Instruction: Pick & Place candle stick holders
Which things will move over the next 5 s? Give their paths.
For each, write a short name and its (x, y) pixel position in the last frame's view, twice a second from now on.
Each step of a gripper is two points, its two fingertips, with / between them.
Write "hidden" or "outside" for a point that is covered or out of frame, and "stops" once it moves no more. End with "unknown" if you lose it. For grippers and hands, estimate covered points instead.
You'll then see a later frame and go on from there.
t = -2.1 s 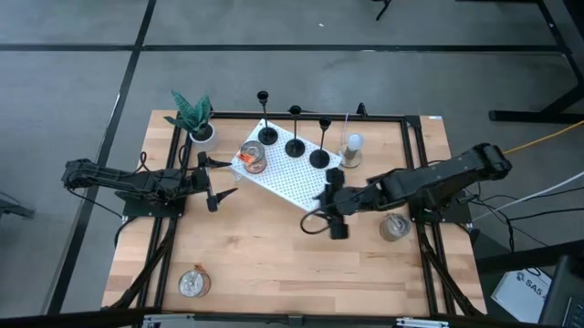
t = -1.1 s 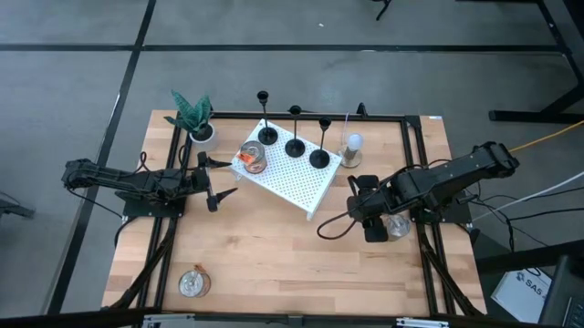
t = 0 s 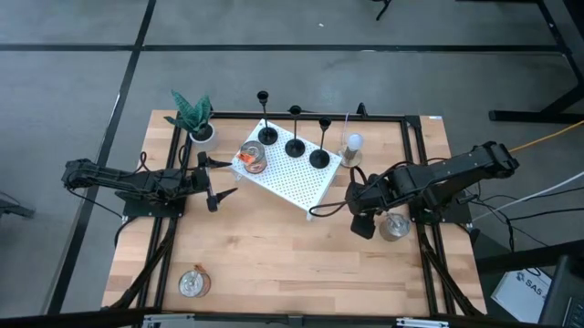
robot's right gripper: (356, 221)/(361, 205) (370, 221)/(380, 199) (378, 221)/(391, 201) (384, 221)/(396, 204) (387, 223)/(397, 204) (390, 231)/(399, 212) (392, 234)/(402, 214) (394, 236)/(403, 215) (393, 237)/(402, 216) (387, 239)/(395, 219) (383, 240)/(390, 219)

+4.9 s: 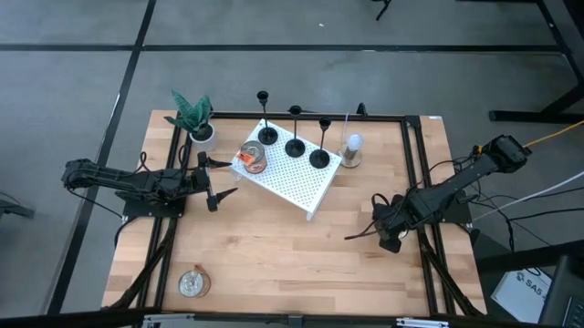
clear glass candle jar: (394, 226) (393, 225) (393, 224) (389, 223) (376, 219) (354, 211) (333, 201) (319, 191) (311, 184) stops
robot's right gripper: (383, 240)/(390, 219) (384, 237)/(391, 219) (383, 237)/(390, 219) (378, 236)/(385, 217) (367, 231)/(374, 212) (347, 219)/(350, 198) (331, 214)/(332, 192) (315, 203)/(313, 181) (309, 195)/(307, 173) (307, 195)/(304, 173) (305, 199)/(302, 178)

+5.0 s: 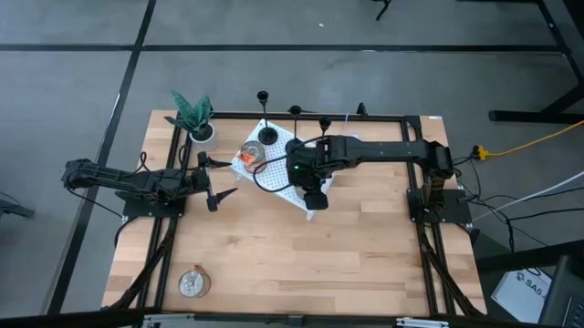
robot's right gripper: (305, 199)/(302, 178) (303, 200)/(301, 178) (300, 199)/(298, 175) (302, 190)/(300, 165) (319, 188)/(315, 160) (339, 204)/(333, 175) (365, 215)/(364, 187) (364, 220)/(366, 195) (348, 221)/(351, 196) (338, 222)/(339, 196) (331, 215)/(334, 189)

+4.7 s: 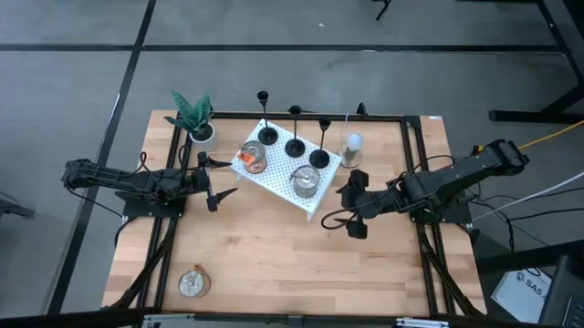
clear glass candle jar: (306, 181) (306, 181) (306, 181) (306, 181) (306, 181) (306, 181) (304, 181) (301, 181) (291, 179) (284, 176) (281, 175)
robot's right gripper: (335, 219)/(336, 193) (331, 214)/(335, 188) (327, 213)/(333, 187) (323, 204)/(330, 179) (320, 197)/(325, 173) (315, 198)/(319, 176) (316, 189)/(318, 179) (314, 188)/(315, 180) (304, 187)/(306, 179) (293, 182)/(295, 175) (293, 187)/(295, 179)

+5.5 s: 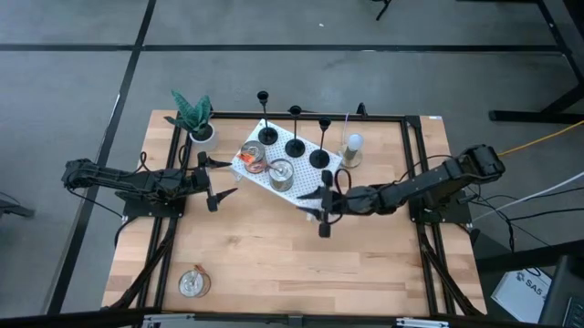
glass candle jar with orange ribbon: (194, 283) (194, 283) (194, 283) (194, 283) (194, 283) (194, 283) (194, 283) (194, 283) (207, 282) (222, 280) (241, 278)
robot's left gripper: (232, 165)/(237, 188) (232, 165)/(237, 188) (232, 165)/(238, 188) (235, 175)/(237, 194) (237, 190)/(230, 211) (239, 205)/(232, 230) (206, 246)/(200, 270) (179, 261)/(176, 286) (176, 255)/(175, 281) (193, 255)/(191, 280) (232, 246)/(233, 271)
robot's right gripper: (296, 206)/(297, 197) (302, 230)/(301, 221) (309, 244)/(306, 236) stops

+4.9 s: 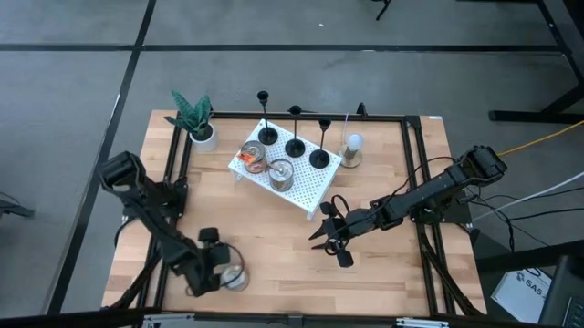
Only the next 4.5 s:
glass candle jar with orange ribbon: (235, 278) (268, 278) (271, 279) (271, 279) (271, 279) (285, 271) (300, 260) (306, 256) stops
robot's left gripper: (224, 246)/(224, 271) (262, 239)/(262, 264) (252, 246)/(246, 272) (243, 257)/(238, 283) (258, 258)/(255, 283) (278, 253)/(275, 278) (297, 239)/(293, 264) (292, 233)/(284, 258) (266, 219)/(260, 245) (243, 209)/(235, 234)

